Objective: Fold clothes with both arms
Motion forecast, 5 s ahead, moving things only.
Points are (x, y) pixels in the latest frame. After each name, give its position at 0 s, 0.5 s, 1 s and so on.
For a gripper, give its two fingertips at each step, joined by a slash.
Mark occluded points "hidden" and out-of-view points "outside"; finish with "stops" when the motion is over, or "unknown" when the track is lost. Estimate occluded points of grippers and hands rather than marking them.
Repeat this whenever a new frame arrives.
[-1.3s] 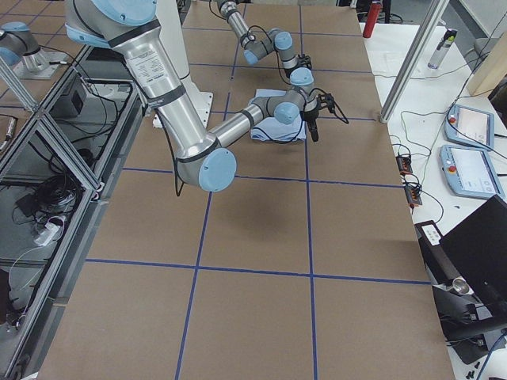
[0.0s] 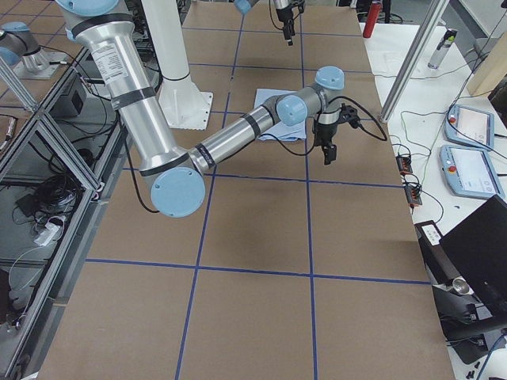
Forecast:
robot's left gripper: (293, 37)/(291, 46) outside/(290, 7) outside outside outside outside stops
robot's right gripper: (318, 147)/(326, 163) (300, 199)/(312, 221) (268, 238)/(275, 265) (253, 249)/(257, 277) (253, 245)/(258, 273) (259, 238)/(261, 265) (260, 236)/(262, 264) (261, 232)/(264, 259) (261, 229)/(265, 256) stops

